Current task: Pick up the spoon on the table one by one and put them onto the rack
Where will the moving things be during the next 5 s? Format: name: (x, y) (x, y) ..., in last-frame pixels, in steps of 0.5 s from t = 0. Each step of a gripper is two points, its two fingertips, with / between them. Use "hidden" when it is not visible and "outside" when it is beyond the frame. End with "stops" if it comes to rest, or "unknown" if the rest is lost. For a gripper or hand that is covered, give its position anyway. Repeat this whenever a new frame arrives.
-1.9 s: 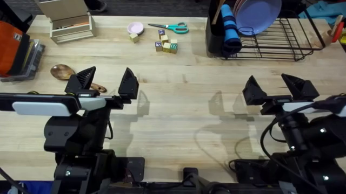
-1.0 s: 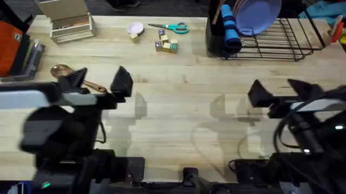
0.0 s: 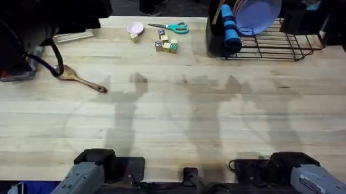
wooden spoon: (76, 78) (76, 78) (76, 78) (76, 78) (76, 78) (76, 78) (75, 81) (75, 82) (82, 73) (107, 50) (146, 28)
robot's left gripper: (51, 3)/outside (38, 18)/(79, 8) (30, 53)/(60, 35) (57, 74)/(79, 57) (62, 88)/(79, 68) (69, 90)/(84, 71) (70, 90)/(80, 78) (75, 83)/(75, 83) (82, 78)/(83, 78) (107, 50)/(108, 50) (145, 31)/(146, 31)

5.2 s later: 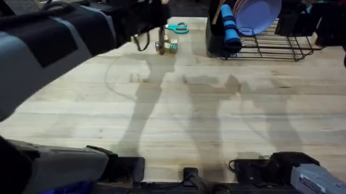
wooden spoon: (162, 19) (200, 3) (220, 2) (218, 3) (217, 7) (216, 12) (217, 15) (216, 17) (213, 17) (210, 17) (210, 16)
robot's left gripper: (164, 14)/(164, 14) outside outside outside outside (218, 1)/(218, 1) (217, 16)/(217, 16) (217, 21)/(218, 21) (207, 22)/(231, 22) (194, 28)/(219, 30) (157, 44)/(186, 49)

